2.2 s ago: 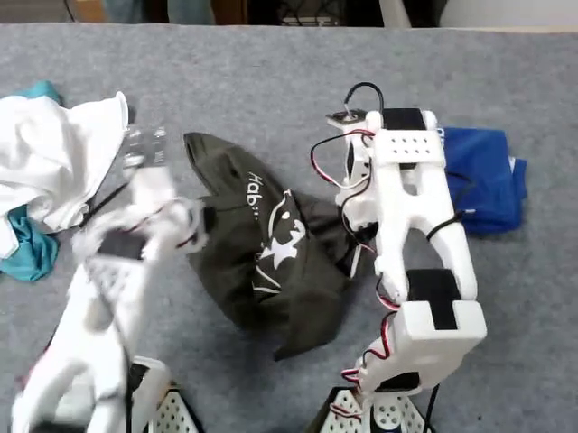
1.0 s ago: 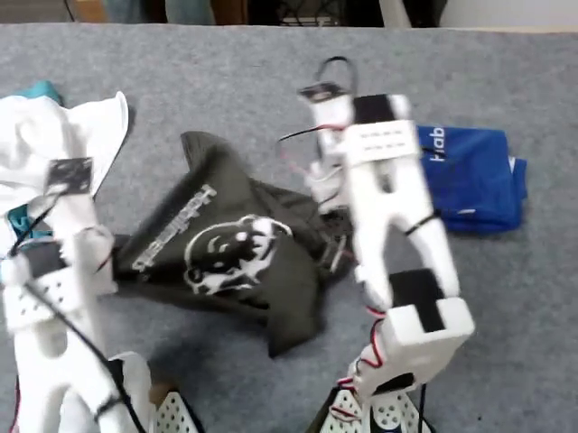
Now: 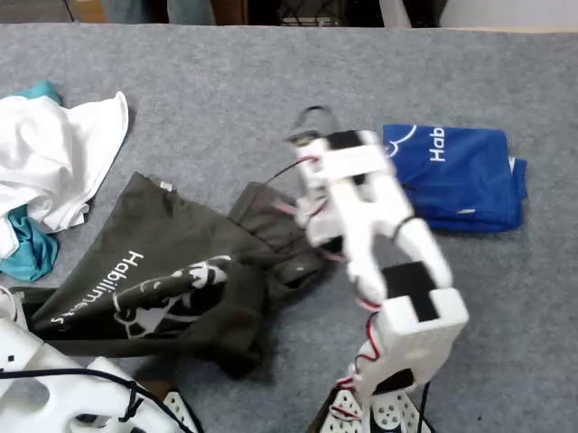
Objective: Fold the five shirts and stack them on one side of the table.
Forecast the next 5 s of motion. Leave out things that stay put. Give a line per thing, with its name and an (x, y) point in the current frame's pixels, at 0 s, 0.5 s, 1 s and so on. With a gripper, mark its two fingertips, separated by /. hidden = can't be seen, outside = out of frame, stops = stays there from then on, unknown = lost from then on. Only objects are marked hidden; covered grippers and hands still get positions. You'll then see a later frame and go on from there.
dark olive T-shirt: (183, 275) (199, 284) (201, 287) (214, 291) stops
left gripper: (27, 302)/(22, 308) (43, 295)/(38, 300) (39, 300)/(32, 306) (33, 341)/(13, 347) (110, 240)/(87, 253) (144, 187)/(113, 208) (158, 166)/(134, 187) (150, 199)/(143, 202) (126, 192)/(119, 195) (115, 194)/(106, 198) (122, 194)/(104, 198)
right gripper: (325, 250)/(331, 254) (359, 215)/(366, 219) (358, 217)/(366, 221) (385, 226)/(405, 226) (327, 215)/(347, 216) (293, 187)/(313, 189) (289, 184)/(309, 188) (287, 182)/(308, 186) (280, 175)/(301, 178) (264, 195)/(286, 196) (271, 204)/(290, 203)

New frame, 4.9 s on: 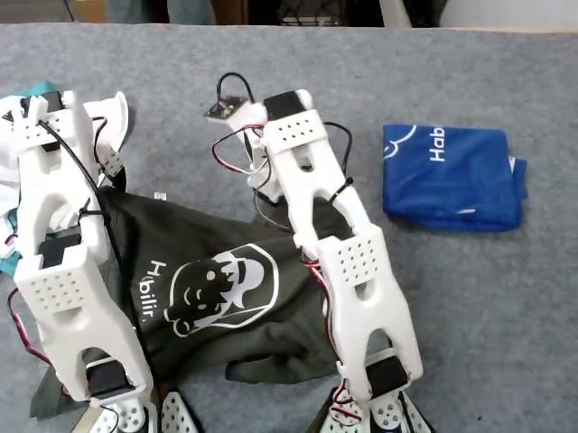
dark olive T-shirt: (210, 290) (210, 290) (213, 286) (216, 283) (216, 283) (216, 283) (216, 283) (215, 283) (216, 236) (259, 180) (339, 189)
left gripper: (122, 194)/(104, 198) (123, 195)/(104, 198) (120, 173)/(97, 188) (117, 152)/(90, 177) (141, 195)/(116, 200) (128, 189)/(120, 193) (136, 185)/(118, 193) (117, 196)/(110, 198) (87, 135)/(80, 140) (63, 81)/(56, 87) outside
right gripper: (269, 202)/(291, 200) (278, 213)/(287, 212) (292, 192)/(300, 193) (305, 171)/(312, 173) (304, 177)/(312, 179) (304, 177)/(312, 179) (304, 177)/(312, 179) (304, 177)/(312, 179) (322, 105)/(330, 108) (416, 32)/(426, 35) (555, 41)/(565, 47)

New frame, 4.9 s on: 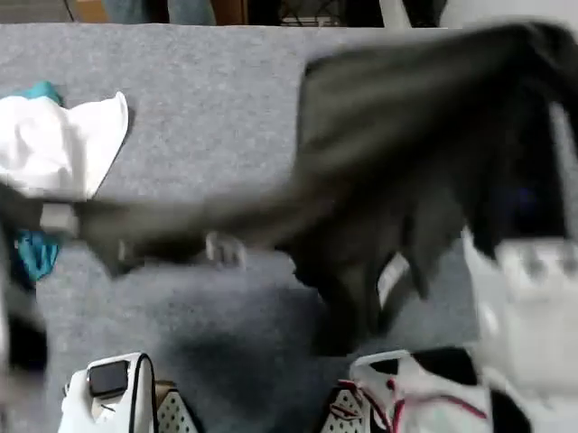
dark olive T-shirt: (343, 180) (321, 221) (233, 185) (240, 209) (246, 230) (246, 241) (240, 244) (235, 247) stops
left gripper: outside outside (69, 110)/(61, 115) (92, 151)/(85, 157) (117, 216)/(109, 221) (127, 283)/(119, 288) (115, 301)/(104, 308) (106, 311)/(93, 318) (111, 287)/(98, 294) (115, 263)/(102, 271) (118, 248)/(105, 256)
right gripper: (555, 41)/(565, 47) outside (349, 23)/(358, 25) (337, 69)/(346, 73) (338, 131)/(346, 134) (355, 202)/(362, 206) (365, 256)/(374, 261) (370, 300)/(380, 306) (352, 305)/(365, 310) (334, 309)/(350, 315) (317, 301)/(335, 307)

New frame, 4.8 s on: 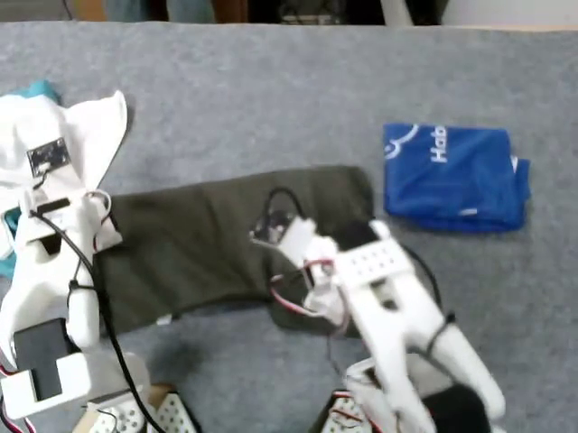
left gripper: (118, 248)/(105, 256) (118, 248)/(105, 256) (119, 249)/(105, 257) (119, 249)/(106, 257) (119, 249)/(106, 257) (119, 249)/(106, 257) (119, 249)/(106, 257) (116, 249)/(103, 257) (110, 250)/(96, 259) (103, 251)/(88, 262) (89, 235)/(75, 247)
right gripper: (323, 312)/(341, 318) (308, 285)/(326, 292) (314, 316)/(328, 321) (306, 289)/(319, 294) (306, 314)/(316, 319) (318, 308)/(327, 313) (340, 235)/(350, 240) (352, 199)/(362, 203) (356, 202)/(367, 207) (359, 206)/(373, 211) (362, 230)/(378, 236)

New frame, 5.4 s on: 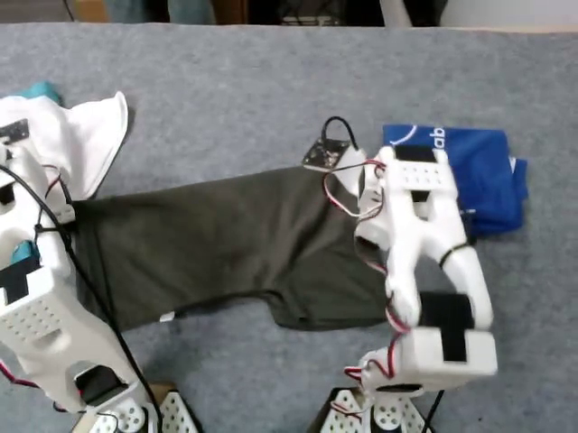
dark olive T-shirt: (238, 246) (236, 246) (235, 246) (230, 244) (222, 240) (212, 237) (211, 236) (211, 236) (212, 236) (213, 236) (221, 234)
left gripper: (78, 222)/(65, 235) (75, 238)/(61, 251) (72, 254)/(58, 268) (72, 260)/(57, 275) (74, 259)/(58, 274) (79, 255)/(63, 271) (86, 256)/(71, 272) (92, 260)/(69, 272) (97, 260)/(70, 270) (96, 255)/(83, 264) (111, 237)/(104, 244)
right gripper: (365, 249)/(381, 256) (351, 280)/(365, 286) (336, 311)/(349, 316) (327, 302)/(337, 307) (320, 267)/(329, 271) (293, 228)/(300, 233) (296, 206)/(309, 209) (314, 212)/(331, 213) (330, 228)/(346, 227) (333, 231)/(349, 230) (347, 212)/(363, 211)

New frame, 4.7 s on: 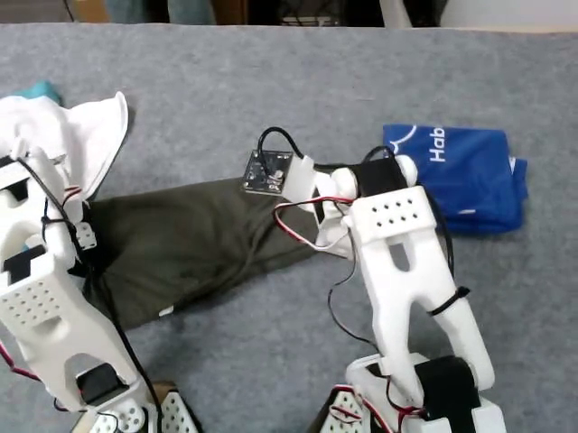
dark olive T-shirt: (213, 236) (226, 233) (266, 223) (289, 217) stops
left gripper: (96, 253)/(88, 262) (122, 226)/(115, 232) (207, 203)/(199, 206) (291, 193)/(279, 195) (309, 169)/(281, 175) (183, 183)/(160, 193) (109, 248)/(90, 261) (120, 284)/(99, 298) stops
right gripper: (334, 233)/(350, 231) (356, 198)/(372, 198) (424, 182)/(440, 185) (480, 179)/(497, 182) (479, 180)/(495, 184) (370, 191)/(388, 193) (282, 204)/(301, 203) (287, 216)/(302, 214) (320, 213)/(336, 212) (320, 213)/(334, 212) (312, 214)/(323, 214)

